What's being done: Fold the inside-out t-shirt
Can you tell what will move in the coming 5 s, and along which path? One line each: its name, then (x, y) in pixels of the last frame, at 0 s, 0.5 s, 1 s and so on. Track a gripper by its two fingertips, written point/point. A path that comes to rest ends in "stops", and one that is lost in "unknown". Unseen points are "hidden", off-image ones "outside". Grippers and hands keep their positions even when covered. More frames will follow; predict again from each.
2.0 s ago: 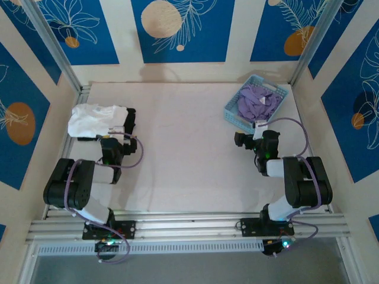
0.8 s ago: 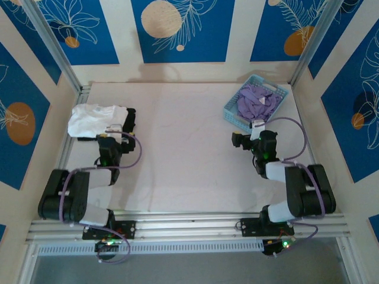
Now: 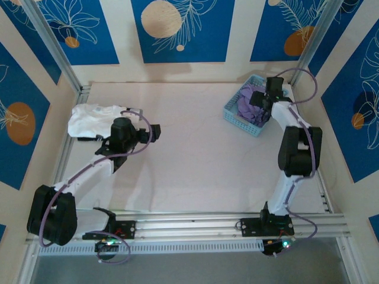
purple t-shirt: (257, 105) (256, 104) (258, 67) (214, 75) (183, 106) (181, 128) (180, 136) stops
light blue plastic basket: (255, 105) (255, 105) (255, 105) (255, 105) (255, 105) (255, 105) (269, 104) (287, 103) (291, 103) stops
folded white garment: (97, 121) (97, 121) (97, 121) (97, 121) (97, 121) (97, 121) (97, 121) (97, 121) (97, 121) (96, 121) (88, 120)
folded black garment: (107, 124) (107, 124) (107, 124) (107, 124) (107, 124) (107, 124) (107, 124) (107, 124) (107, 124) (106, 124) (97, 124)
robot's left gripper: (137, 124)/(157, 125) (137, 125)/(157, 127) (131, 125)/(152, 127) (122, 129)/(143, 128) (114, 134)/(136, 131) (119, 137)/(140, 135) (119, 139)/(141, 137) (121, 139)/(142, 137) (126, 136)/(146, 134) (136, 123)/(153, 119) (123, 125)/(138, 117)
robot's right gripper: (255, 99)/(272, 104) (248, 104)/(258, 105) (263, 76)/(264, 77) (222, 55)/(224, 55) (208, 98)/(223, 97) (222, 95)/(236, 95) (249, 105)/(257, 105) (266, 107)/(270, 107) (261, 98)/(275, 96) (218, 98)/(232, 93) (196, 113)/(208, 109)

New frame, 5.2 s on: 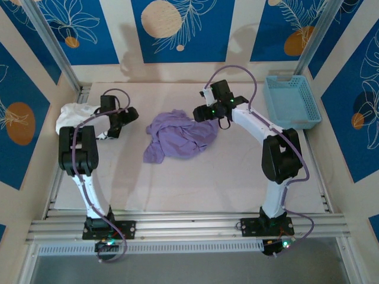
purple t-shirt: (180, 136) (180, 136) (180, 136) (179, 136) (168, 135) (142, 141) (138, 141) (142, 139) (154, 133) (159, 135) (164, 131)
robot's left gripper: (120, 124)/(134, 115) (115, 123)/(128, 113) (140, 138)/(156, 132) (153, 134)/(156, 134) (137, 101)/(137, 101) (137, 102)/(137, 102) (140, 104)/(140, 104) (139, 99)/(139, 99) (151, 96)/(151, 96) stops
robot's right gripper: (196, 115)/(209, 111) (197, 123)/(210, 120) (202, 139)/(213, 138) (206, 135)/(207, 135) (233, 93)/(233, 93) (197, 121)/(204, 119) (159, 156)/(166, 152) (171, 132)/(171, 132) (161, 158)/(171, 146) (178, 153)/(189, 144) (189, 138)/(189, 138)

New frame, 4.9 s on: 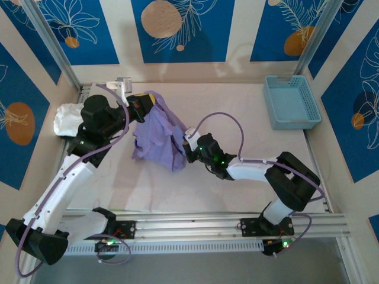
purple t-shirt: (158, 135) (189, 117) (179, 124) (168, 126) (180, 133) (183, 134) (183, 134) (183, 133) (202, 120) (224, 115) (223, 90)
robot's left gripper: (154, 95)/(154, 95) (124, 88)/(124, 88) (111, 86)/(111, 86) (111, 57)/(111, 57) (152, 80)/(167, 84) (127, 141)/(146, 140) (130, 171)/(145, 168) (142, 169)/(143, 169) (141, 115)/(141, 115) (158, 52)/(158, 52) (158, 28)/(159, 28)
robot's right gripper: (185, 142)/(185, 142) (237, 83)/(237, 82) (245, 99)/(246, 98) (234, 88)/(235, 88) (226, 103)/(234, 102) (231, 155)/(243, 154) (242, 166)/(253, 171) (244, 162)/(244, 162) (273, 106)/(273, 106) (296, 57)/(297, 57) (272, 52)/(273, 52)

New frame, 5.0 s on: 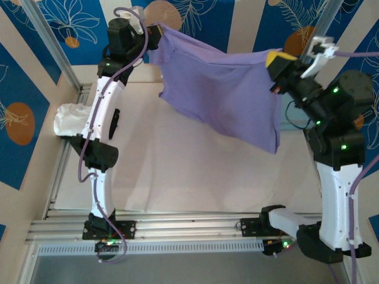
purple t-shirt: (223, 90) (188, 112) (182, 117) (182, 117) (182, 117) (183, 122) (193, 134) (189, 126) (184, 118) (182, 132) (181, 133)
robot's left gripper: (158, 29)/(158, 29) (115, 82)/(127, 77) (135, 148)/(148, 143) (152, 157)/(165, 156) (156, 156)/(156, 156) (136, 123)/(136, 123) (113, 90)/(113, 90) (86, 10)/(86, 10) (120, 117)/(120, 117) (141, 171)/(151, 170) (192, 163)/(202, 175)
robot's right gripper: (271, 53)/(271, 52) (163, 139)/(169, 138) (227, 123)/(237, 126) (246, 126)/(258, 128) (250, 128)/(251, 128) (263, 102)/(264, 102) (275, 77)/(275, 77) (286, 11)/(286, 11) (259, 86)/(259, 86) (238, 138)/(238, 138) (240, 128)/(240, 128)

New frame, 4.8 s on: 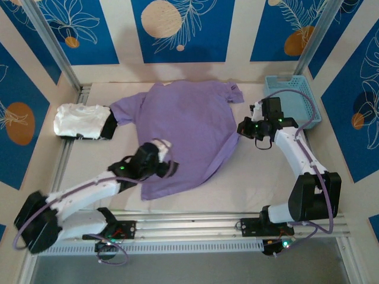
purple t-shirt: (181, 133) (181, 133) (181, 133) (181, 133) (181, 133) (181, 133) (181, 133) (181, 133) (182, 132) (182, 130) (181, 124)
robot's left gripper: (163, 156)/(175, 163) (199, 166)/(207, 179) (198, 166)/(204, 177) (195, 165)/(204, 178) (193, 165)/(201, 178) (193, 168)/(200, 178) (198, 172)/(199, 174) (200, 172)/(201, 174) (199, 156)/(199, 156) (191, 138)/(191, 138) (190, 131)/(190, 131)
robot's right gripper: (238, 130)/(239, 130) (240, 127)/(240, 128) (240, 128)/(240, 128) (241, 128)/(241, 128) (241, 128)/(241, 128) (241, 128)/(241, 128) (241, 128)/(241, 128) (241, 128)/(241, 128) (247, 129)/(253, 130) (206, 155)/(214, 149) (187, 161)/(190, 157)

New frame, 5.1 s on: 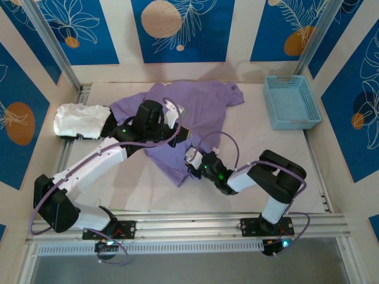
purple t-shirt: (181, 123) (182, 126) (183, 128) (184, 130) (185, 131) (185, 132) (188, 131) (196, 126) (184, 141) (188, 139) (193, 147)
robot's left gripper: (189, 132)/(189, 132) (187, 133)/(187, 133) (193, 133)/(193, 133) (208, 131)/(208, 131) (219, 128)/(219, 128) (219, 119)/(219, 119) (182, 98)/(182, 98) (140, 96)/(140, 96) (125, 97)/(125, 97) (130, 127)/(130, 127) (153, 128)/(164, 125)
robot's right gripper: (188, 158)/(191, 154) (197, 146)/(200, 143) (192, 146)/(195, 143) (182, 138)/(190, 131) (185, 133)/(197, 126) (189, 134)/(202, 128) (196, 139)/(196, 139) (195, 138)/(195, 138) (195, 139)/(195, 139) (202, 105)/(202, 105) (200, 122)/(200, 122)

